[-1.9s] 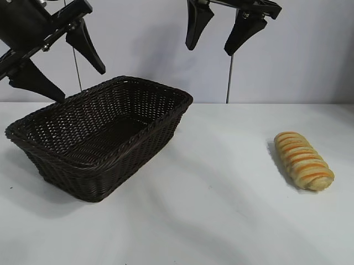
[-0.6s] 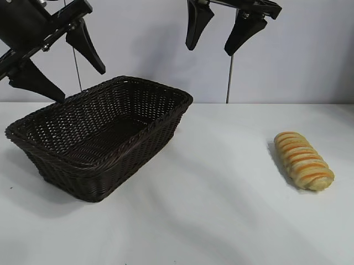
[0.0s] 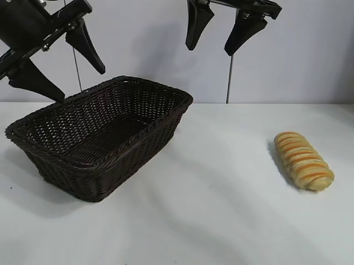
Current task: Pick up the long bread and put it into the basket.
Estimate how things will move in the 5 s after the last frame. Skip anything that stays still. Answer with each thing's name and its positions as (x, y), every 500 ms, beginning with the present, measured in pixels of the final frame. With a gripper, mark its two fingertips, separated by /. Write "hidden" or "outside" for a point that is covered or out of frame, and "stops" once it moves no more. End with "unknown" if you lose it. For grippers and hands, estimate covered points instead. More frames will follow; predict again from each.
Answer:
dark wicker basket: (100, 137) (100, 137) (100, 137) (100, 137) (100, 137) (100, 137) (100, 137) (102, 137) (110, 137) (117, 129) (124, 123)
left gripper: (63, 100)/(103, 72) (18, 73)/(67, 41) (0, 86)/(37, 52) (0, 120)/(46, 84) (7, 154)/(54, 113) (24, 170)/(64, 132) (33, 175)/(63, 145) (42, 172)/(57, 155) (48, 163)/(53, 154) (46, 150)/(52, 142) (44, 136)/(52, 130)

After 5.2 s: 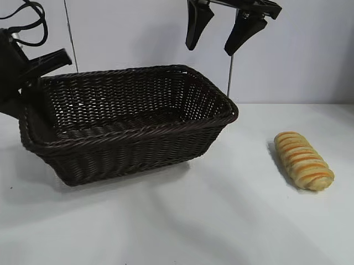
dark wicker basket: (127, 123) (136, 129) (138, 137) (141, 145) (142, 148) stops
left gripper: (43, 132)/(53, 128) (58, 127)/(68, 125) (64, 134)/(73, 131) (71, 141)/(79, 138) (66, 129)/(83, 123) (54, 108)/(86, 96) (44, 88)/(89, 70) (60, 82)/(103, 59) (74, 76)/(116, 49) stops
right gripper: (190, 49)/(229, 55) (190, 49)/(228, 55) (189, 49)/(228, 55) (189, 49)/(228, 55) (189, 49)/(228, 55) (189, 49)/(228, 55) (189, 49)/(228, 55) (189, 49)/(228, 55) (192, 49)/(231, 54) (226, 50)/(265, 52) (267, 56)/(307, 59)

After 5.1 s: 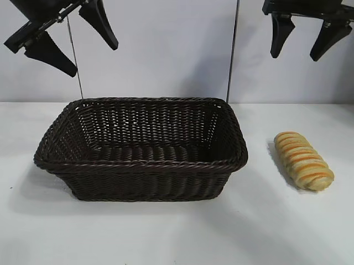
long striped bread: (304, 161) (304, 161) (304, 161) (304, 161) (304, 161) (303, 144) (303, 121) (303, 99) (279, 79) (226, 84) (186, 88)
right gripper: (274, 57)/(314, 60) (281, 103)/(323, 105) (292, 131)/(335, 131) (293, 135)/(335, 133) (285, 149)/(326, 148) (285, 138)/(319, 137) (289, 118)/(314, 115) (293, 97)/(309, 94) (269, 78)/(284, 75) (216, 85)/(232, 82) (177, 89)/(194, 84)

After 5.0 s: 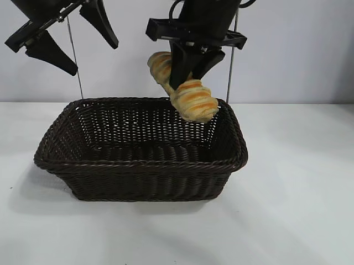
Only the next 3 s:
long striped bread: (183, 88) (175, 122) (176, 143) stops
right gripper: (174, 89)/(191, 84) (167, 122)/(183, 116) (155, 122)/(194, 120) (166, 96)/(212, 98) (200, 46)/(245, 55) (208, 44)/(252, 54) (216, 42)/(260, 52)

